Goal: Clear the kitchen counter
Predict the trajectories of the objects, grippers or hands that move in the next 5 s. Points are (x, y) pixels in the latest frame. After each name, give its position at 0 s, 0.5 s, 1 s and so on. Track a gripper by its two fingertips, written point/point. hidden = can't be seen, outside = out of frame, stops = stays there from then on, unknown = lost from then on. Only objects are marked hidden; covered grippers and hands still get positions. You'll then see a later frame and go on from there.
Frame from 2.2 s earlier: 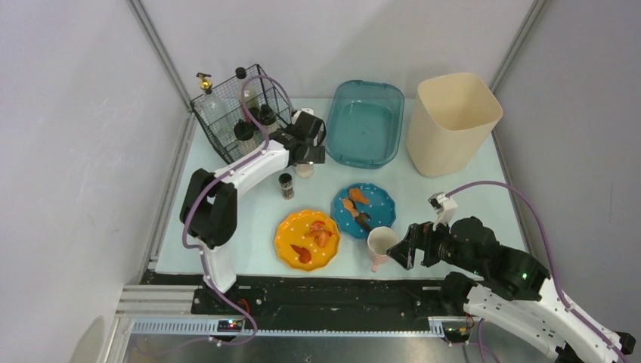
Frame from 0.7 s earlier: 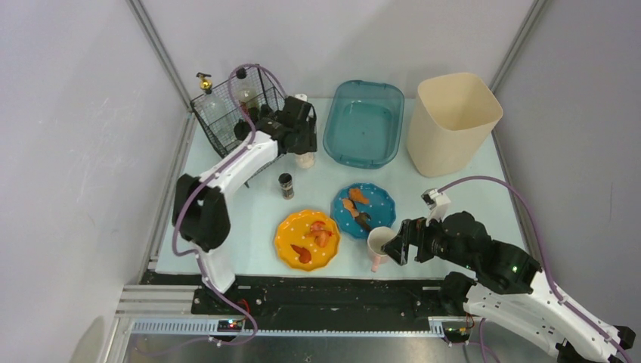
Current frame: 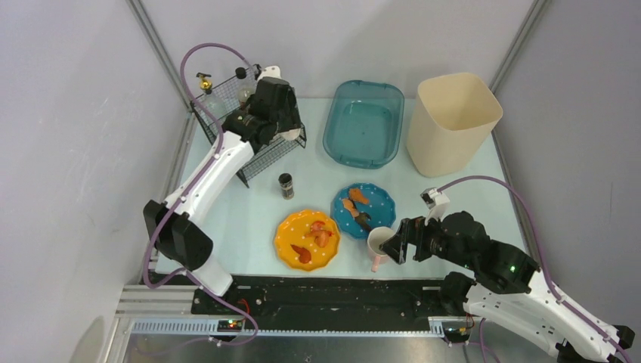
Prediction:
robot's left gripper: (274, 121)/(294, 117) (268, 118)/(287, 112) (270, 120)/(287, 114) (273, 124)/(290, 118) (274, 130)/(291, 124) (269, 135)/(293, 127) (258, 135)/(285, 126) (265, 169)/(294, 164) (272, 189)/(299, 188) (274, 189)/(297, 187) (279, 182)/(289, 182)

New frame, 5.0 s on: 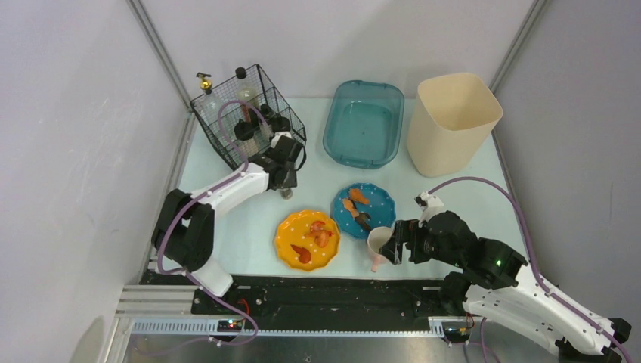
small pepper shaker: (285, 185) (286, 178) hidden (248, 144) (251, 145) (255, 151) (255, 151) hidden (255, 151) stops
robot's left gripper: (279, 182)/(289, 182) (278, 175)/(289, 174) (258, 146)/(270, 143) (245, 137)/(256, 133) (244, 145)/(255, 141) (248, 152)/(258, 149) (241, 155)/(263, 147) (244, 148)/(273, 140) (238, 188)/(267, 184) (242, 209)/(269, 207) (243, 210)/(270, 208)
robot's right gripper: (381, 250)/(405, 245) (379, 250)/(404, 246) (375, 250)/(400, 244) (375, 250)/(398, 244) (375, 250)/(399, 244) (376, 250)/(400, 243) (377, 249)/(400, 243) (382, 237)/(408, 231) (404, 204)/(434, 210) (399, 205)/(424, 214) (397, 206)/(412, 212)

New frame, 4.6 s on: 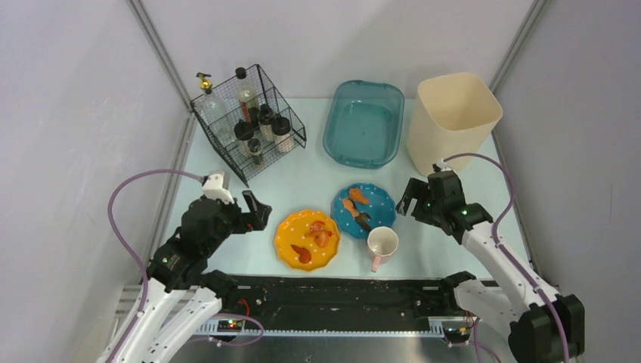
blue dotted plate: (364, 211) (364, 211) (364, 211) (364, 211) (361, 211) (361, 215) (361, 217) (364, 190) (379, 143) (421, 94) (467, 72)
orange fried chicken piece: (358, 196) (358, 196) (358, 196) (358, 196) (357, 196) (358, 200) (358, 201) (360, 173) (377, 125) (424, 78) (474, 57)
slim light-orange food piece: (350, 207) (350, 207) (350, 207) (350, 207) (348, 207) (348, 210) (347, 211) (349, 184) (364, 135) (408, 84) (456, 60)
dark brown food piece: (363, 221) (363, 221) (363, 221) (363, 221) (360, 222) (359, 226) (359, 228) (360, 202) (374, 154) (413, 104) (455, 79)
robot's right gripper: (398, 207)/(423, 215) (396, 206)/(409, 211) (390, 205)/(399, 209) (387, 204)/(391, 206) (389, 206)/(389, 206) (391, 214)/(391, 214) (390, 215)/(390, 215) (392, 196)/(392, 196) (412, 145)/(412, 145) (457, 103)/(457, 103) (501, 88)/(501, 88)

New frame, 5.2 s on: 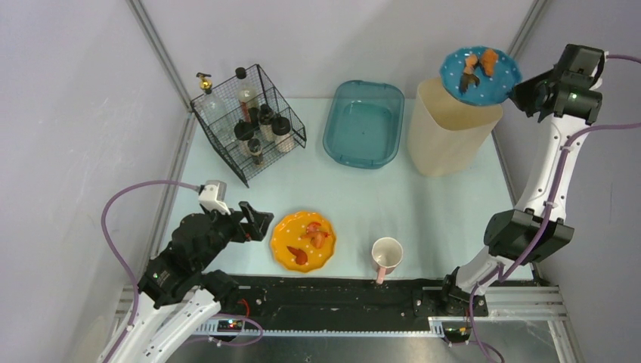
blue dotted plate: (480, 75) (484, 91) (478, 93) (472, 93) (471, 85) (478, 67) (482, 53) (416, 49) (359, 80) (346, 117) (362, 128)
orange fried chicken piece: (488, 61) (488, 77) (468, 87) (456, 90) (455, 89) hidden hidden hidden hidden hidden hidden
slim light-orange food piece: (470, 63) (473, 82) (455, 91) (447, 96) (447, 97) hidden hidden hidden hidden hidden hidden
dark brown food piece: (468, 81) (473, 97) (458, 106) (451, 110) (452, 109) hidden hidden hidden hidden hidden hidden
robot's right gripper: (512, 93)/(512, 93) (519, 100)/(519, 100) (512, 93)/(512, 93) (517, 90)/(517, 90) (497, 67)/(497, 67) (500, 53)/(500, 53) (503, 43)/(503, 43) (459, 26)/(459, 26) (379, 72)/(379, 72) (375, 119)/(375, 119) (393, 119)/(393, 119)

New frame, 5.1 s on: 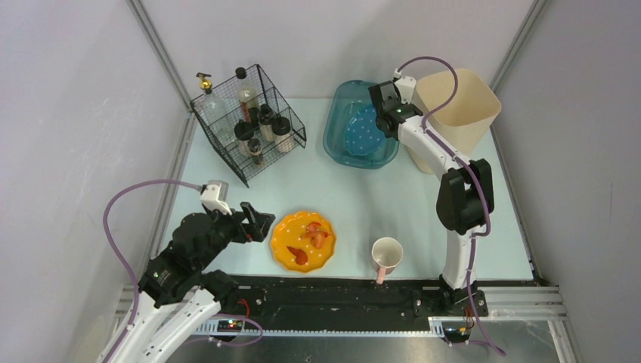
blue dotted plate: (366, 130) (359, 144) (346, 163) (356, 159) (358, 149) (360, 145) stops
teal plastic tub: (364, 124) (363, 132) (354, 150) (353, 152) stops
robot's right gripper: (395, 121)/(395, 121) (386, 136)/(386, 136) (374, 156)/(374, 156) (385, 157)/(385, 157) (386, 149)/(386, 149) (390, 147)/(390, 147) (388, 144)/(393, 149) (383, 145)/(392, 152) (382, 135)/(394, 142) (350, 145)/(367, 148) (325, 203)/(340, 199)

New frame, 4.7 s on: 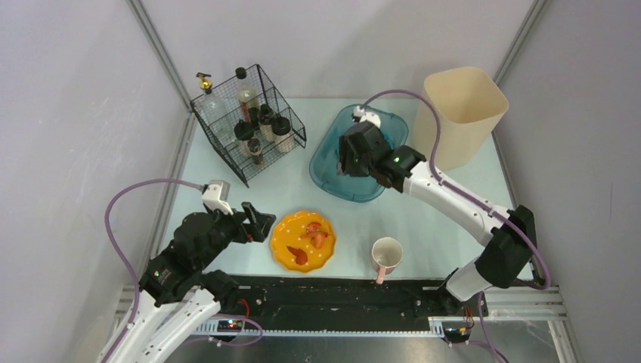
orange dotted plate: (302, 241) (302, 241) (302, 241) (302, 241) (299, 241) (293, 241) (300, 242) (312, 220) (332, 171) (377, 111) (431, 79)
red-brown toy drumstick: (297, 255) (297, 255) (297, 255) (297, 255) (295, 255) (290, 256) (298, 257) (311, 236) (327, 189) (367, 131) (415, 95)
red toy shrimp: (314, 229) (314, 229) (314, 229) (314, 228) (311, 228) (304, 227) (309, 226) (322, 204) (343, 157) (394, 101) (450, 75)
orange toy chicken wing: (316, 239) (316, 239) (316, 239) (315, 239) (312, 238) (305, 237) (312, 236) (324, 217) (345, 177) (388, 131) (434, 99)
robot's left gripper: (249, 214)/(274, 216) (247, 213)/(273, 215) (247, 213)/(272, 215) (247, 213)/(272, 215) (247, 213)/(272, 215) (247, 213)/(272, 215) (246, 213)/(272, 215) (227, 212)/(251, 211) stops
robot's right gripper: (339, 166)/(356, 166) (326, 221)/(340, 217) (331, 244)/(343, 242) (327, 245)/(338, 245) (326, 244)/(332, 245) (323, 241)/(323, 241) (330, 238)/(330, 238) (337, 225)/(337, 225) (365, 171)/(365, 171) (410, 120)/(410, 120) (458, 90)/(458, 90)

